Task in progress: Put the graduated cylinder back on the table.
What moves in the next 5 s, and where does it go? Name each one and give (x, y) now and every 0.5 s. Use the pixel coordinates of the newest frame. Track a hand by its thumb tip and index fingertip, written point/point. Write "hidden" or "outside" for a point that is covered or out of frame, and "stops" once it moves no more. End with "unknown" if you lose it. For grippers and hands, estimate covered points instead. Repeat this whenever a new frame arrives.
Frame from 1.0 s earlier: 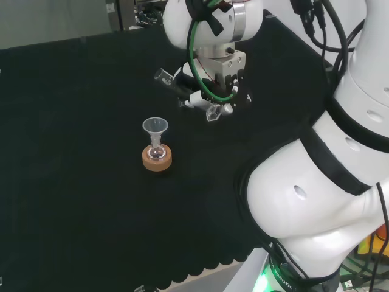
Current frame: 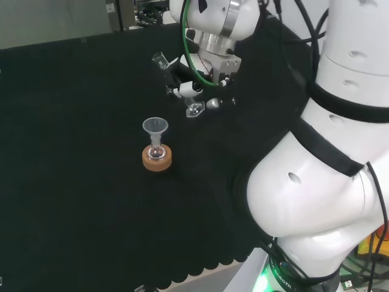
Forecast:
clear glass graduated cylinder: (177, 84) (170, 83) (165, 83) (163, 82) (164, 84) (165, 85) stops
five-fingered robot hand: (169, 91)/(165, 74) (162, 87)/(160, 72) (157, 87)/(156, 71) (155, 87)/(155, 72) (156, 89)/(157, 74) (157, 90)/(157, 75) (157, 91)/(157, 74) (158, 92)/(157, 73) (159, 89)/(159, 64) (164, 80)/(165, 51) (169, 73)/(170, 43)

